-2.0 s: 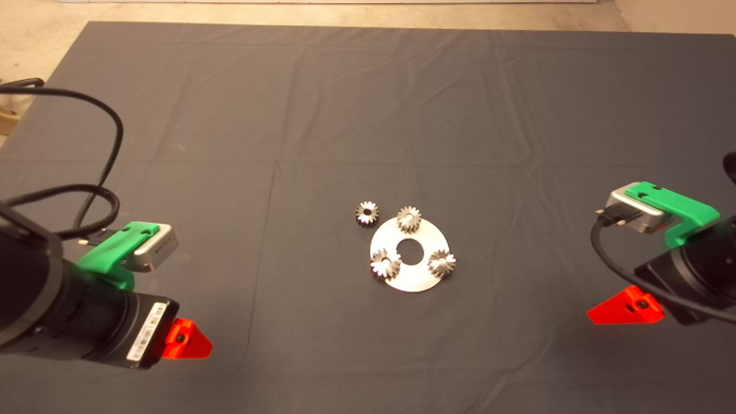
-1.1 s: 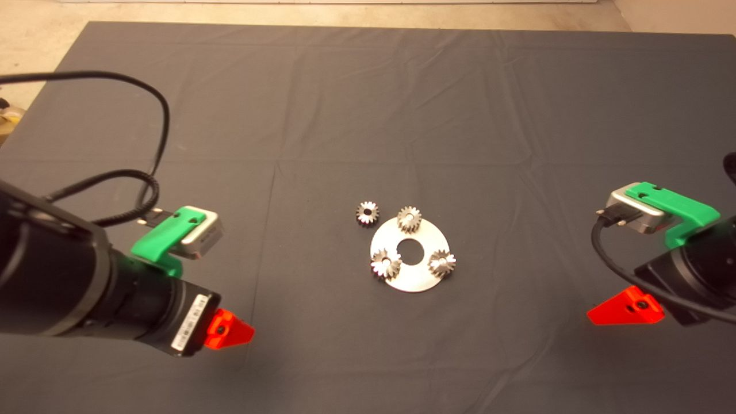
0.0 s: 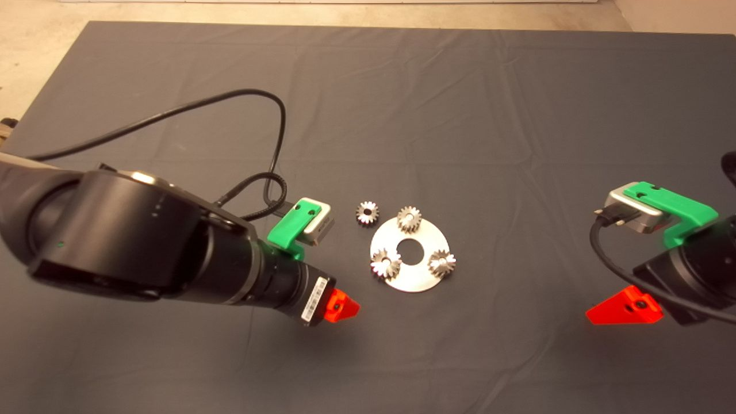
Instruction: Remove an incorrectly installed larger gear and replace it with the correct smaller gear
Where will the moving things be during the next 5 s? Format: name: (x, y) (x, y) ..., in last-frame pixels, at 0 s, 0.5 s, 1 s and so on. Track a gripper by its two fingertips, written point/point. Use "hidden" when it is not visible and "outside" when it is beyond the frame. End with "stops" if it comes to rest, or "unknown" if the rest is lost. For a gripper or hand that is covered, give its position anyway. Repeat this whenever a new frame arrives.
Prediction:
robot's left gripper: (295, 281)/(350, 306) (328, 266)/(382, 290) (343, 256)/(399, 281) (349, 269)/(402, 293) (371, 264)/(425, 288) (374, 264)/(424, 288) (373, 260)/(423, 284) (373, 254)/(419, 275) (369, 254)/(410, 273) (370, 254)/(408, 272) (379, 258)/(414, 275)

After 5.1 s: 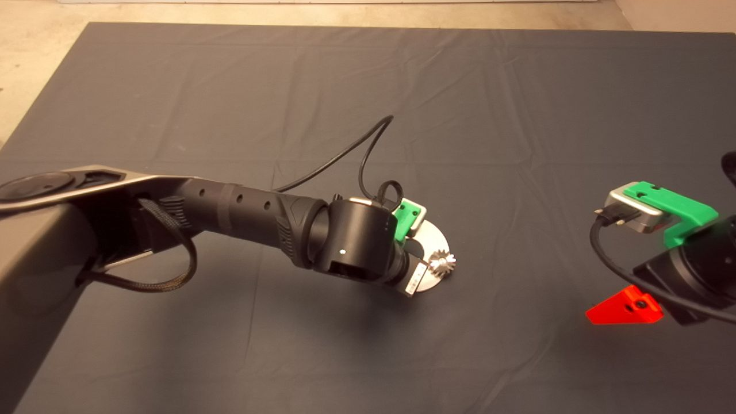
robot's left gripper: (380, 258)/(415, 276) (382, 261)/(415, 278) (387, 262)/(415, 277) (390, 265)/(413, 278) (391, 266)/(412, 278) (392, 266)/(411, 278) (393, 266)/(410, 277) (394, 266)/(410, 277) (394, 259)/(410, 270) (393, 233)/(410, 244) (338, 221)/(355, 229)

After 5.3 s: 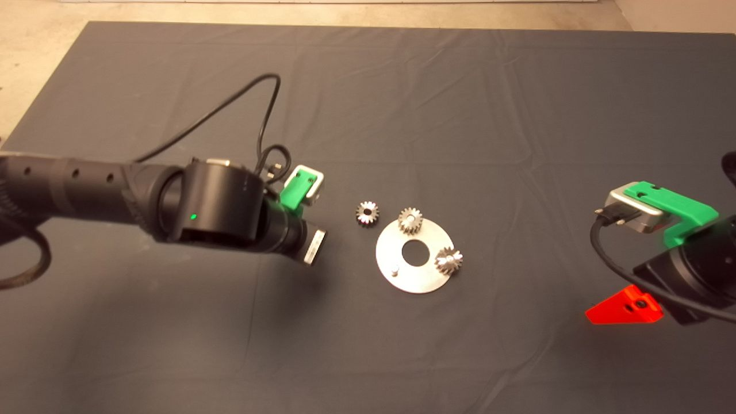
robot's left gripper: (297, 236)/(314, 243) (276, 262)/(293, 268) (276, 266)/(294, 271) (277, 267)/(294, 271) (280, 267)/(302, 273) (280, 264)/(305, 271) (292, 238)/(323, 246) (333, 219)/(370, 229) (353, 210)/(395, 220) stops

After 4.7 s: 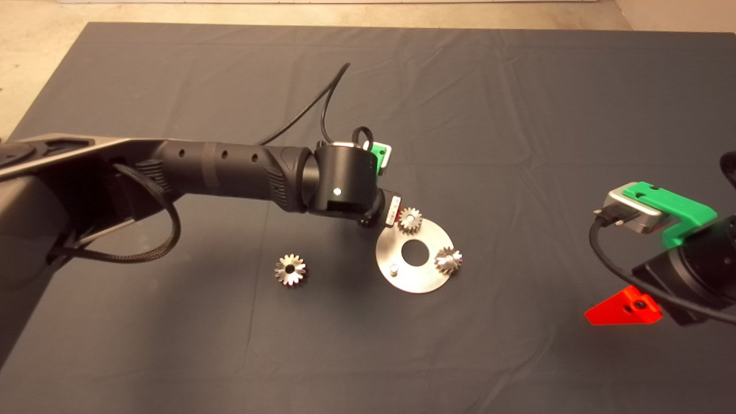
robot's left gripper: (351, 201)/(392, 212) (351, 205)/(391, 215) (350, 214)/(388, 223) (352, 215)/(385, 224) (353, 215)/(381, 222) (351, 214)/(379, 221) (361, 214)/(388, 220) (362, 213)/(382, 218) stops

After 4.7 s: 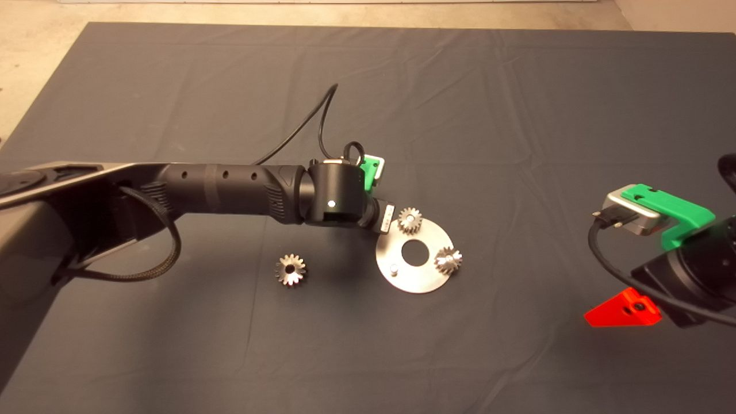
robot's left gripper: (362, 213)/(377, 217) (364, 197)/(380, 202) (369, 206)/(387, 210) (378, 234)/(398, 238) (386, 240)/(405, 245) (393, 261)/(413, 266) (401, 259)/(419, 264) (399, 253)/(416, 259) (395, 253)/(413, 260) (393, 257)/(410, 265) (391, 257)/(407, 265)

